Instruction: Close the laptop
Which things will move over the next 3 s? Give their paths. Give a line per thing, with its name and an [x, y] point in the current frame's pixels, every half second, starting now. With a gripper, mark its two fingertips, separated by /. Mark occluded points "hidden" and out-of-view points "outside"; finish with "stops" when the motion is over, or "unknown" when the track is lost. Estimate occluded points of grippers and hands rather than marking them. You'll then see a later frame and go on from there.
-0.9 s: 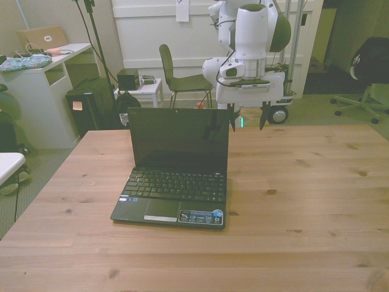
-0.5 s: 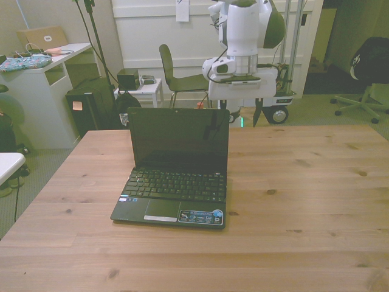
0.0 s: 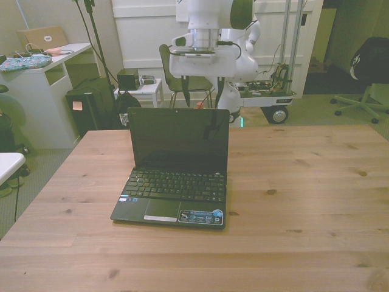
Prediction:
black laptop: [174, 169] [174, 169] [174, 169] [174, 169] [173, 173] [173, 177] [173, 181]
gripper: [194, 108]/[218, 109] [167, 105]/[191, 108] [159, 113]/[184, 116] [160, 114]/[181, 116] [165, 118]/[173, 118] [166, 125]/[166, 125] [145, 149]/[145, 149]

